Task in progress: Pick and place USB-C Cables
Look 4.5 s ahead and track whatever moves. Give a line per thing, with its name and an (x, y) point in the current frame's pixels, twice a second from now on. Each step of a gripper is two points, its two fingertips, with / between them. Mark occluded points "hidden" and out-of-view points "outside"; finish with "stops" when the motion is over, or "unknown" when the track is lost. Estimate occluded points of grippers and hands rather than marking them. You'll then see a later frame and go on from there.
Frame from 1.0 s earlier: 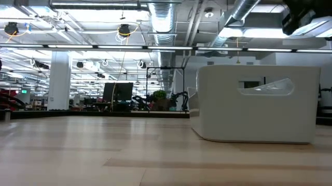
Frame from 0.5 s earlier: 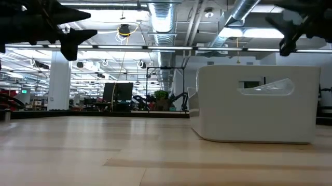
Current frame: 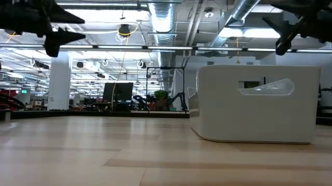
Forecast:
robot's left gripper: (86, 33)/(84, 20) (89, 47)/(85, 35) stops
robot's right gripper: (269, 6)/(261, 19) (272, 8)/(263, 20) (268, 42)/(260, 51) (264, 49)/(258, 57) stops

